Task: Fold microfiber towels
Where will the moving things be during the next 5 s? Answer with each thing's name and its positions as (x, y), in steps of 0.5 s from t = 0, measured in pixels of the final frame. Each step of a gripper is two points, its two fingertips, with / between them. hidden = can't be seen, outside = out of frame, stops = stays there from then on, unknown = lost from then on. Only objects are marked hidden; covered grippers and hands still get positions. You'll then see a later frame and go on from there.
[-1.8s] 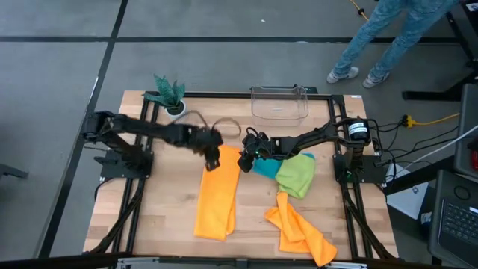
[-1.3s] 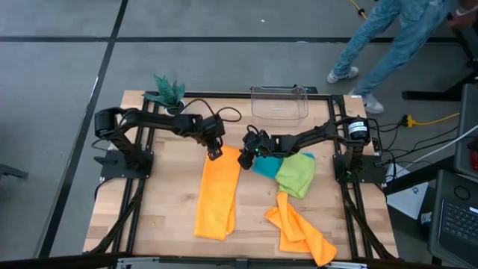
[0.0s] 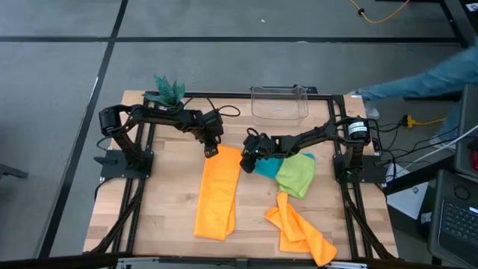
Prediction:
robot's left gripper: (215, 143)/(217, 148) (217, 147)/(217, 152) (215, 147)/(215, 150) (213, 143)/(213, 143) (205, 141)/(205, 141) (200, 142)/(200, 142) (193, 138)/(193, 143) (183, 153)/(184, 156) (177, 182)/(178, 186) (201, 215)/(201, 220) (206, 222)/(205, 232)
robot's right gripper: (242, 155)/(246, 150) (242, 155)/(246, 150) (242, 155)/(246, 150) (243, 156)/(247, 150) (244, 156)/(248, 150) (244, 156)/(248, 150) (244, 156)/(248, 150) (239, 164)/(241, 157) (240, 199)/(239, 191) (238, 216)/(235, 207) (239, 228)/(234, 219)

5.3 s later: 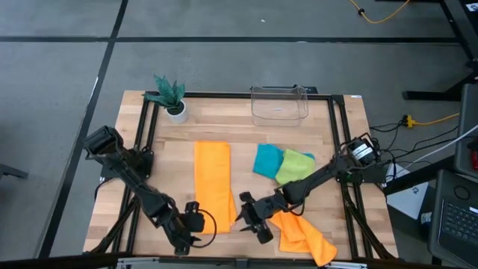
orange microfiber towel: (214, 188) (214, 188) (214, 188) (213, 188) (213, 188) (215, 188) (218, 199) (222, 207) (222, 200) (222, 197) (222, 194)
robot's left gripper: (203, 230)/(201, 240) (205, 226)/(203, 237) (205, 225)/(203, 236) (203, 226)/(202, 236) (205, 226)/(204, 232) (205, 229)/(205, 229) (214, 239)/(214, 239) (215, 244)/(215, 244) (210, 204)/(210, 204) (206, 189)/(206, 189) (206, 179)/(205, 184)
robot's right gripper: (239, 230)/(235, 221) (235, 229)/(230, 215) (232, 231)/(227, 219) (234, 227)/(230, 214) (233, 224)/(231, 216) (233, 223)/(232, 223) (237, 232)/(237, 232) (240, 238)/(240, 238) (230, 192)/(230, 192) (227, 180)/(227, 179) (227, 180)/(227, 177)

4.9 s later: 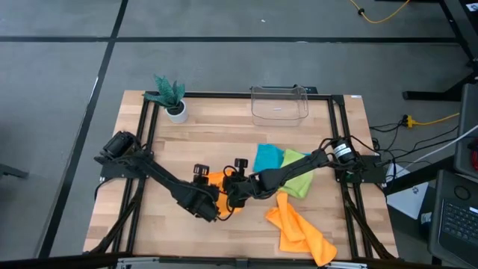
robot's left gripper: (206, 180)/(205, 184) (207, 174)/(206, 182) (193, 187)/(193, 195) (205, 225)/(205, 234) (212, 215)/(212, 223) (210, 214)/(210, 223) (210, 214)/(210, 222) (214, 210)/(214, 218) (211, 209)/(212, 219) stops
robot's right gripper: (227, 180)/(227, 178) (226, 177)/(228, 168) (240, 186)/(242, 176) (252, 214)/(251, 203) (239, 214)/(236, 204) stops

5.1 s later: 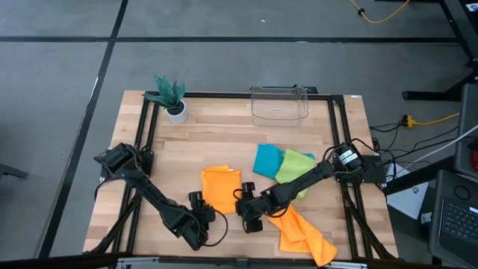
orange microfiber towel: (223, 191) (223, 192) (225, 205) (232, 222) (236, 225) (237, 219) stops
robot's left gripper: (207, 206)/(209, 217) (207, 209)/(208, 217) (209, 220)/(209, 220) (217, 245)/(217, 245) (218, 231)/(218, 231) (222, 214)/(222, 214) (223, 208)/(223, 214) (214, 193)/(214, 200) (194, 176)/(194, 182) (202, 160)/(204, 166) (206, 159)/(209, 164)
robot's right gripper: (240, 214)/(239, 204) (240, 215)/(239, 206) (241, 220)/(241, 219) (249, 246)/(249, 245) (249, 228)/(249, 227) (254, 218)/(254, 217) (254, 218)/(254, 212) (261, 210)/(261, 204) (235, 229)/(234, 222) (230, 217)/(230, 211) (230, 216)/(230, 210)

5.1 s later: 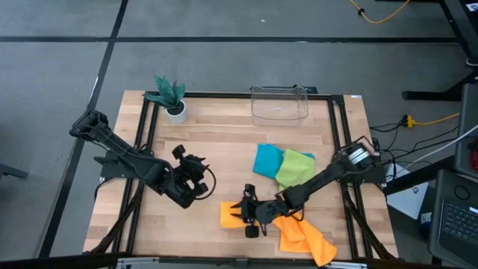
orange microfiber towel: (240, 215) (243, 217) (242, 207) (241, 198) (240, 189) (233, 187) (226, 185) stops
robot's right gripper: (231, 214)/(231, 208) (240, 223)/(239, 217) (246, 232)/(244, 226) (233, 226)/(232, 220) (230, 184)/(234, 181) (204, 187)/(208, 182) (212, 198)/(212, 192) (220, 205)/(217, 202) (234, 186)/(233, 182) (244, 183)/(244, 179) (226, 190)/(226, 185)

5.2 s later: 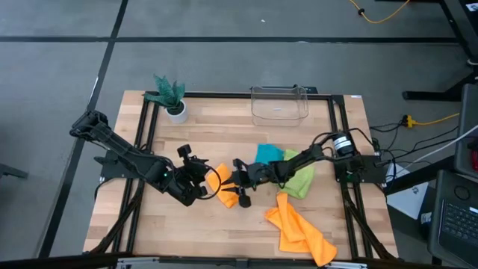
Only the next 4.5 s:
robot's right gripper: (221, 190)/(221, 185) (215, 182)/(216, 178) (216, 178)/(220, 175) (225, 170)/(229, 166) (221, 186)/(222, 181) (226, 181)/(226, 176) (226, 180)/(225, 175) (226, 175)/(226, 170) (221, 176)/(221, 172) (223, 172)/(226, 169)

